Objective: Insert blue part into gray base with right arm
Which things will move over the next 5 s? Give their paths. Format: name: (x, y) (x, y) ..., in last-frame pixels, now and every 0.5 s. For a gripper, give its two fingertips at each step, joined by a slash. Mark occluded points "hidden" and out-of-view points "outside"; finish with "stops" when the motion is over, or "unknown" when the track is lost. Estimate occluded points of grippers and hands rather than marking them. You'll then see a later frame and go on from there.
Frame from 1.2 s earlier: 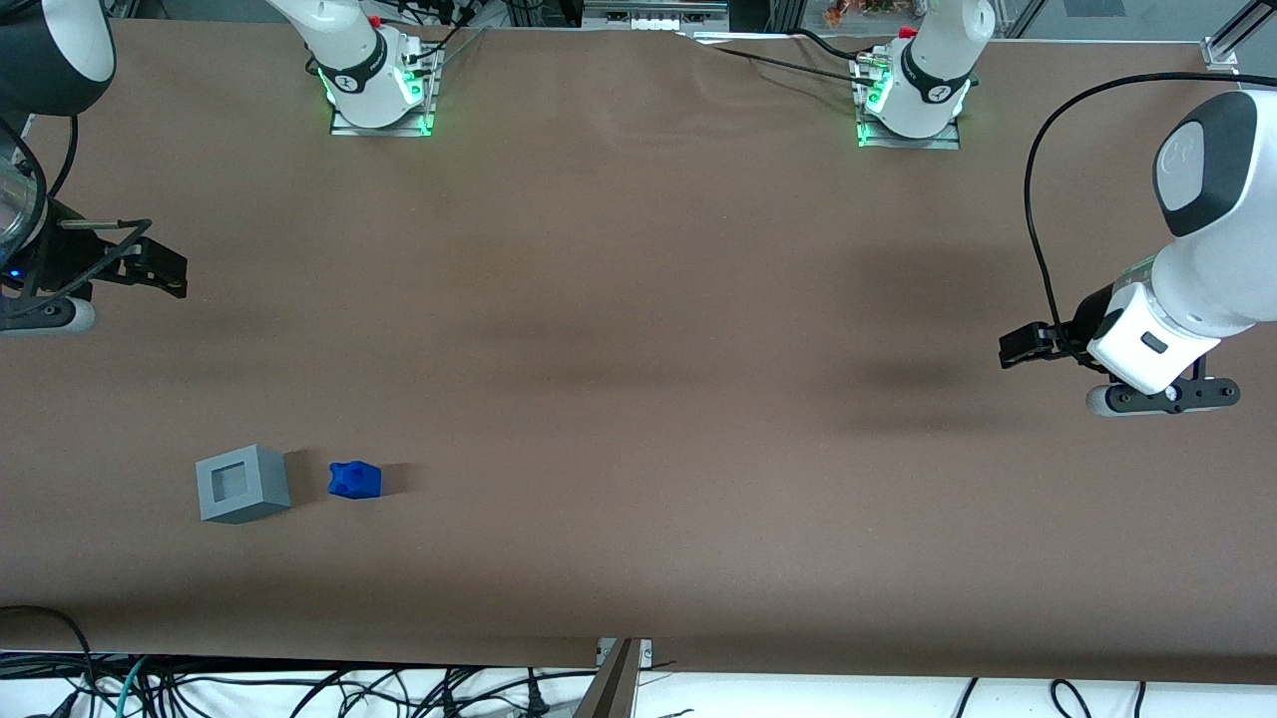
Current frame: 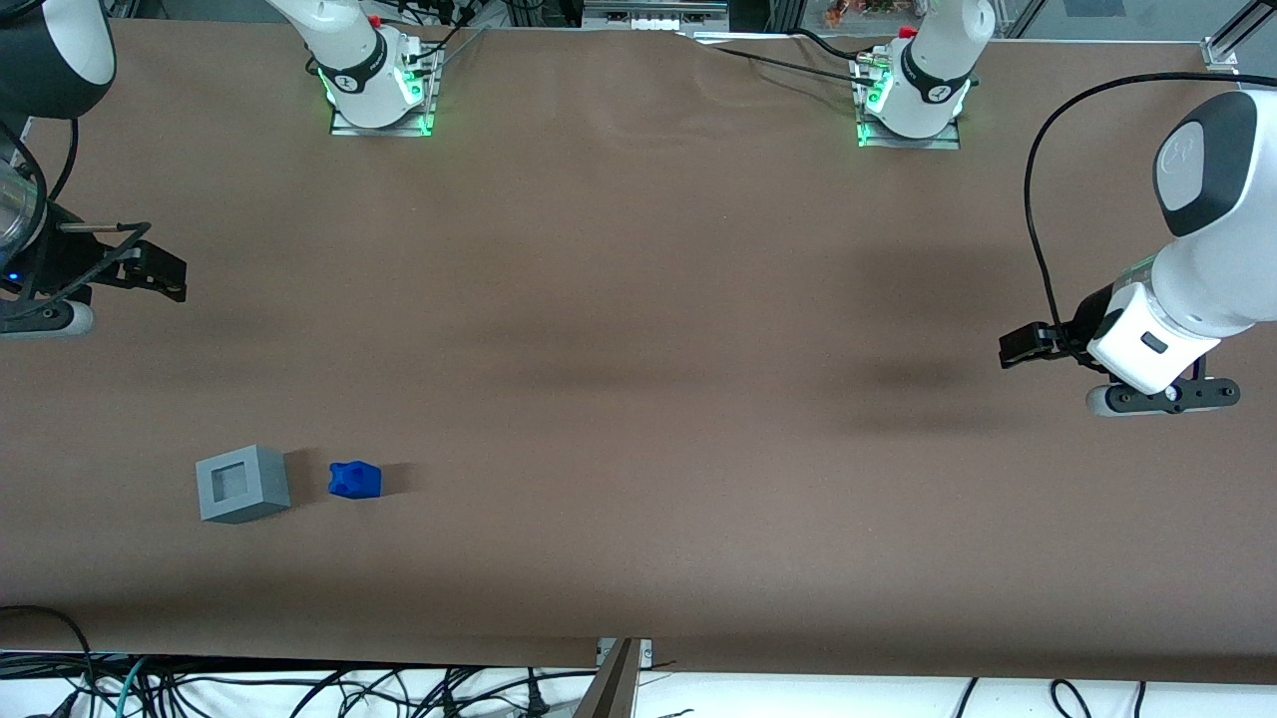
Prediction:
blue part: (355, 479) (355, 479) (355, 479) (355, 479) (355, 479) (355, 479) (355, 479) (355, 479) (342, 483) (258, 477) (212, 475)
gripper: (92, 299)/(178, 295) (92, 299)/(178, 295) (92, 300)/(178, 296) (116, 339)/(198, 334) (193, 423)/(264, 415) (288, 473)/(348, 464) (309, 477)/(366, 471) (320, 479)/(373, 474) (329, 486)/(359, 482) (235, 473)/(269, 464) (179, 476)/(212, 464)

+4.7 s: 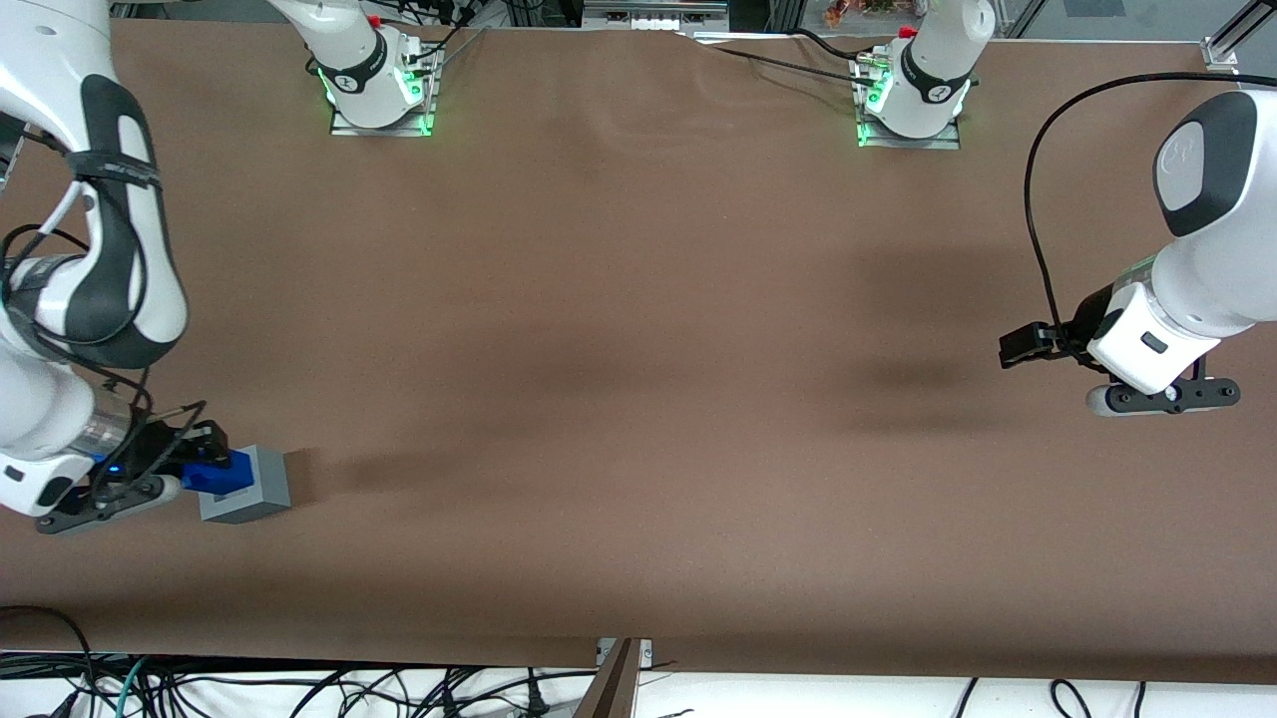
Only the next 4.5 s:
gripper: (191, 474)/(226, 463) (185, 481)/(217, 469) (192, 484)/(224, 472) (187, 484)/(218, 473) (193, 484)/(224, 474) (179, 490)/(233, 473) (104, 436)/(175, 413) (103, 370)/(176, 345) (53, 351)/(141, 325) (73, 313)/(159, 296)

